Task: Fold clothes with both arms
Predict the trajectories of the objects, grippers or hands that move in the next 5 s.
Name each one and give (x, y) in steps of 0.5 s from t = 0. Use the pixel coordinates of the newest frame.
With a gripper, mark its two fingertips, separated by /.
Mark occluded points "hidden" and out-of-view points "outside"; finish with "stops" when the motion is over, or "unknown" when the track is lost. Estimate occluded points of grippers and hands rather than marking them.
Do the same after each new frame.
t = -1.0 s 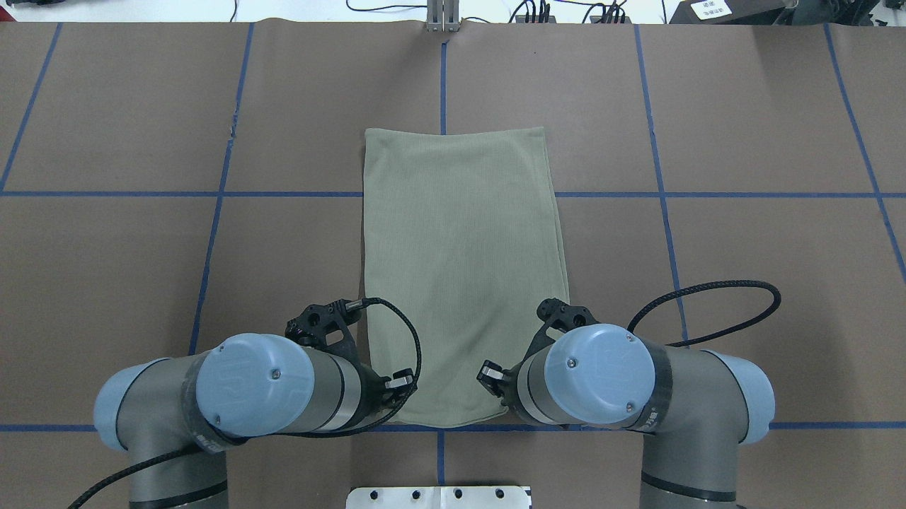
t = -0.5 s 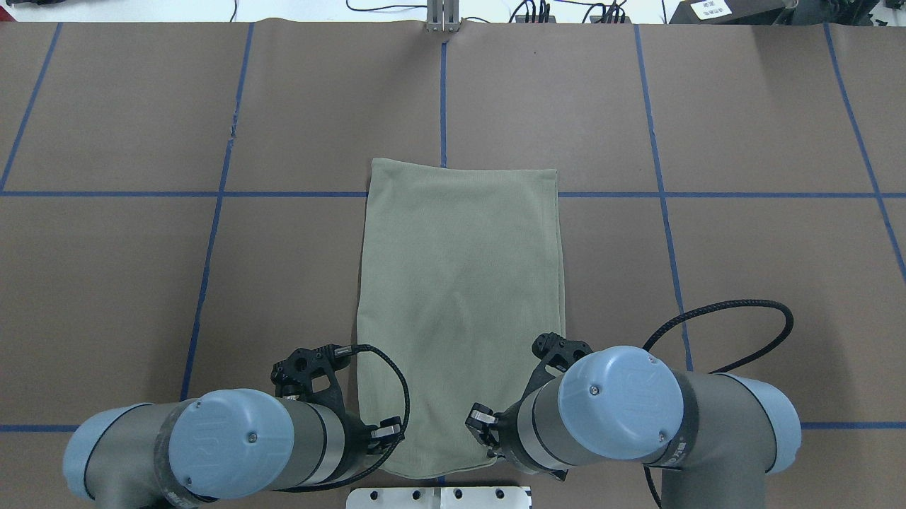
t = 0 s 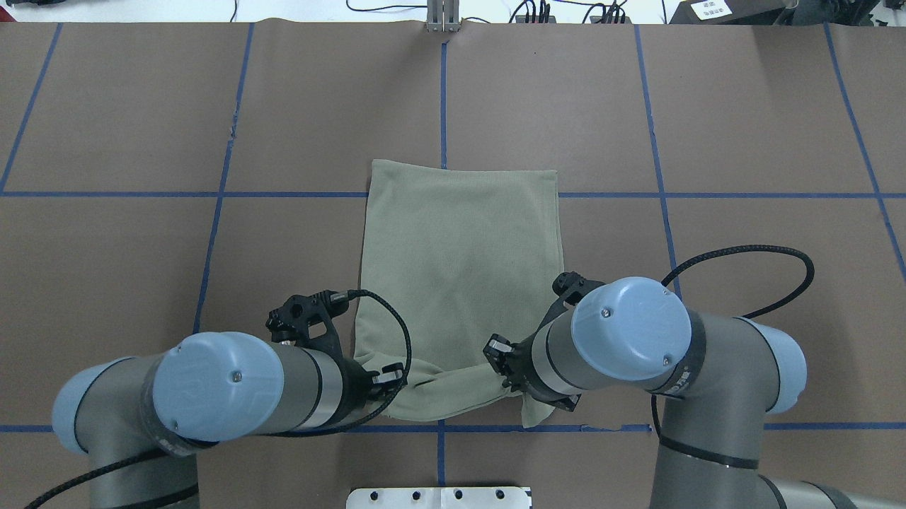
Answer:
olive green garment: (462, 293) (463, 264) (463, 249) (463, 242) stops
robot's left gripper: (383, 391)/(387, 390) (396, 277)/(400, 276) (384, 219)/(387, 218) (387, 191)/(397, 186) (317, 128)/(363, 108) (271, 119)/(320, 104) (101, 90)/(155, 97) outside outside outside outside
robot's right gripper: (508, 382)/(510, 384) (510, 290)/(512, 291) (506, 220)/(508, 222) (505, 194)/(508, 196) (512, 144)/(539, 168) (492, 147)/(537, 175) (585, 136)/(642, 142) (805, 132)/(863, 124) outside outside outside

